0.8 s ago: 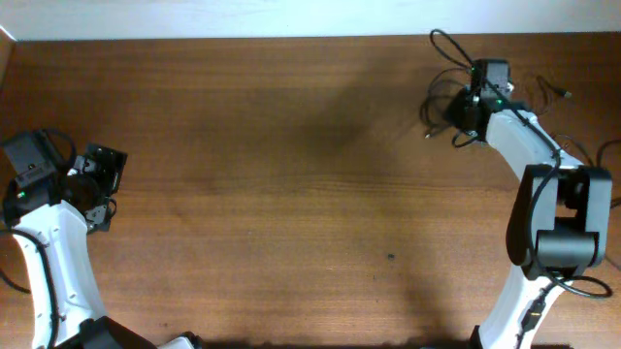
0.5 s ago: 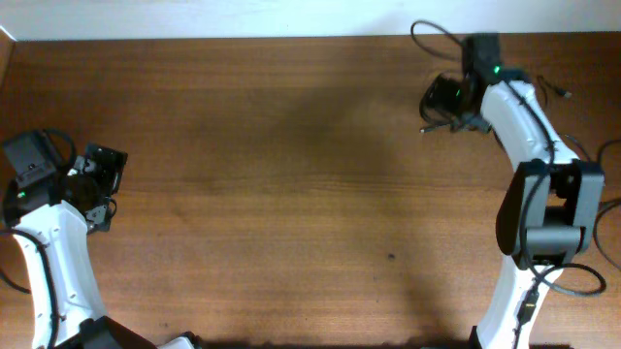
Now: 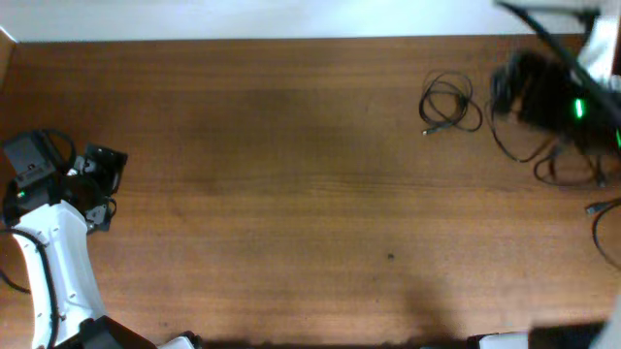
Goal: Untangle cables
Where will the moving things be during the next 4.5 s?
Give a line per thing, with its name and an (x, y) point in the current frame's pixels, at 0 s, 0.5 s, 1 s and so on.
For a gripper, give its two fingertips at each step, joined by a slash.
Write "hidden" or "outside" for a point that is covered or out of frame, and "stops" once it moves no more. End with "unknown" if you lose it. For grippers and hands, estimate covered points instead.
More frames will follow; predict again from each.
robot's left gripper: (110, 206)/(123, 158) (111, 207)/(123, 159) (111, 206)/(123, 159) (111, 206)/(123, 159) (111, 206)/(123, 159) (111, 206)/(123, 159) (114, 204)/(129, 157) (129, 275)/(169, 242) (159, 208)/(212, 206) (177, 211)/(229, 214)
robot's right gripper: (492, 87)/(558, 107) (460, 232)/(519, 248) (459, 208)/(509, 218) (467, 202)/(513, 209) (459, 207)/(507, 212) stops

